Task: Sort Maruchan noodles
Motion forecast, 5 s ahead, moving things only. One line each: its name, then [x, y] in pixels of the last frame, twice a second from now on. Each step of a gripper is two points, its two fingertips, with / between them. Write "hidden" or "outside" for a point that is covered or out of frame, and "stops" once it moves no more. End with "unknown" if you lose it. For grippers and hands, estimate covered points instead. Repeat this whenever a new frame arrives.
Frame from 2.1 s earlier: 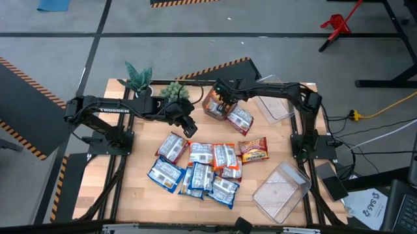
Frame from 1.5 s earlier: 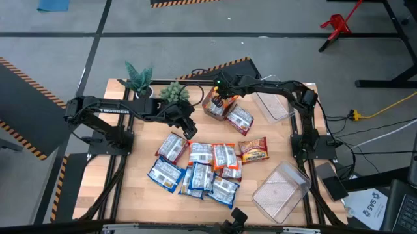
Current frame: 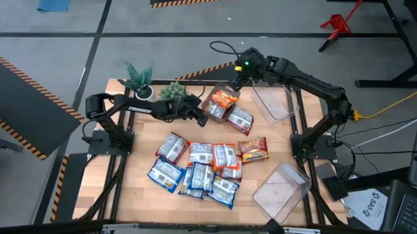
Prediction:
brown translucent container: [220, 103] [220, 103] [220, 103] [217, 105] [214, 108] [212, 109] [212, 105] stops
orange noodle packet with white label: [218, 107] [218, 107] [218, 107] [214, 109] [210, 111] [208, 112] [208, 107] stops
orange noodle packet: [224, 99] [224, 99] [224, 99] [221, 101] [218, 104] stops
robot's left gripper: [204, 110]/[204, 110] [206, 112]/[206, 112] [207, 115]/[207, 115] [206, 115]/[206, 115] [203, 121]/[203, 121] [202, 123]/[202, 123] [197, 110]/[197, 110] [202, 106]/[203, 106] [205, 111]/[205, 111] [202, 108]/[202, 108] [204, 104]/[204, 104]
robot's right gripper: [239, 72]/[239, 72] [237, 84]/[240, 81] [236, 85]/[240, 82] [235, 98]/[238, 96] [221, 111]/[222, 107] [218, 112]/[219, 109] [220, 107]/[222, 103] [227, 96]/[229, 93] [234, 97]/[236, 95] [234, 96]/[236, 93] [234, 119]/[234, 116]

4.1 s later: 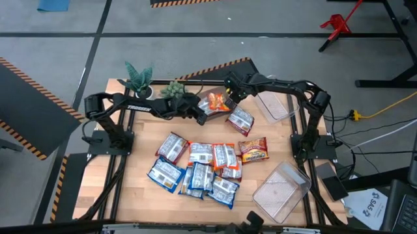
orange noodle packet: [225, 157] [225, 157] [225, 157] [225, 157] [225, 157] [225, 156] [225, 155] [225, 149] [225, 143] [222, 145] [220, 137]
robot's left gripper: [204, 112]/[204, 112] [202, 105]/[202, 105] [204, 107]/[204, 107] [195, 120]/[194, 122] [190, 140]/[188, 144] [190, 141]/[188, 145] [191, 138]/[190, 142] [189, 144]/[186, 149] [200, 138]/[196, 150] [206, 131]/[203, 147] [208, 130]/[205, 146]
robot's right gripper: [234, 99]/[236, 96] [233, 94]/[236, 91] [236, 129]/[235, 125] [229, 161]/[228, 149] [218, 171]/[219, 154] [219, 158]/[222, 147] [221, 154]/[221, 153] [215, 147]/[215, 147] [226, 144]/[226, 144] [223, 143]/[223, 143] [221, 134]/[221, 134]

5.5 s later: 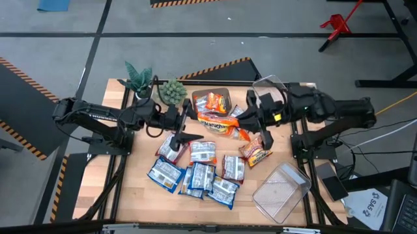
orange noodle packet: [223, 127] [218, 126] [214, 125] [213, 124] [212, 113] [209, 98] [209, 100] [211, 102] [212, 102] [211, 102] [208, 100]
robot's left gripper: [208, 120]/[204, 136] [208, 119]/[203, 134] [214, 118]/[209, 132] [213, 121]/[209, 130] [212, 113]/[211, 118] [205, 96]/[207, 99] [204, 97]/[206, 98] [206, 101]/[208, 102] [209, 96]/[212, 96] [206, 95]/[209, 95] [203, 87]/[206, 88]
robot's right gripper: [229, 124]/[229, 124] [225, 121]/[225, 121] [219, 124]/[219, 124] [218, 121]/[218, 121] [223, 113]/[223, 109] [237, 105]/[238, 97] [234, 109]/[235, 101] [234, 109]/[235, 102] [234, 111]/[236, 103] [235, 113]/[236, 106] [235, 107]/[238, 100]

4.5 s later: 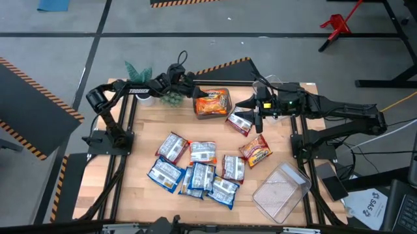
orange noodle packet: [203, 153] [203, 153] [203, 153] [203, 153] [203, 153] [203, 153] [203, 153] [201, 153] [196, 153] [199, 145] [208, 132]
robot's left gripper: [206, 95]/[209, 95] [203, 87]/[206, 88] [199, 78]/[201, 79] [199, 87]/[201, 88] [198, 106]/[199, 110] [197, 129]/[199, 134] [195, 142]/[196, 147] [190, 149]/[192, 153] [187, 150]/[190, 154] [189, 151]/[191, 154] [191, 144]/[193, 146]
robot's right gripper: [235, 113]/[236, 106] [235, 107]/[238, 100] [210, 102]/[215, 96] [209, 109]/[213, 104] [214, 103]/[217, 97] [224, 141]/[227, 135] [219, 141]/[226, 137] [210, 149]/[217, 146] [201, 155]/[207, 151] [199, 154]/[199, 154] [208, 135]/[208, 135]

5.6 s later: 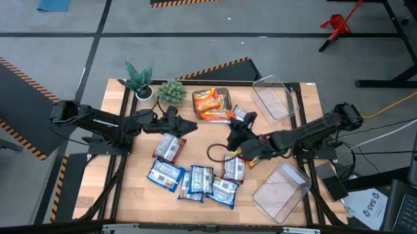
orange noodle packet: [218, 116] [219, 116] [219, 116] [219, 116] [219, 117] [217, 117] [212, 118] [207, 118] [206, 117] [205, 117] [206, 110]
robot's left gripper: [198, 128]/[198, 124] [198, 123]/[197, 118] [199, 125]/[198, 120] [209, 130]/[209, 119] [210, 115]/[206, 103] [211, 122]/[208, 109] [211, 123]/[208, 110] [212, 119]/[208, 106] [213, 120]/[210, 109] [212, 117]/[210, 110] [212, 113]/[210, 107]
robot's right gripper: [228, 117]/[228, 117] [233, 117]/[233, 117] [230, 116]/[230, 116] [228, 117]/[228, 117] [229, 116]/[229, 116] [226, 117]/[226, 117] [222, 113]/[222, 113] [215, 118]/[215, 118] [215, 118]/[215, 117] [216, 117]/[216, 116] [220, 123]/[225, 113]

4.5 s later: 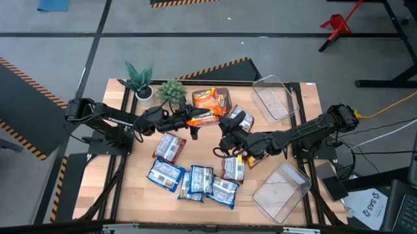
orange noodle packet: [205, 117] [206, 110] [207, 103] [211, 103] [214, 102] [213, 102] [215, 101] [216, 101] [216, 100] [216, 97] [215, 95]
robot's left gripper: [212, 117]/[210, 110] [212, 113]/[210, 107] [207, 103]/[208, 100] [210, 97]/[213, 95] [220, 99]/[223, 97] [216, 97]/[221, 95] [214, 97]/[220, 94] [214, 99]/[219, 96] [210, 94]/[213, 88] [207, 86]/[209, 79] [204, 81]/[205, 75]
robot's right gripper: [216, 117]/[216, 116] [220, 123]/[225, 113] [238, 127]/[248, 118] [238, 129]/[249, 120] [238, 130]/[249, 121] [238, 130]/[249, 121] [238, 130]/[249, 121] [233, 123]/[245, 115] [226, 105]/[237, 99] [215, 104]/[224, 98] [213, 97]/[222, 90]

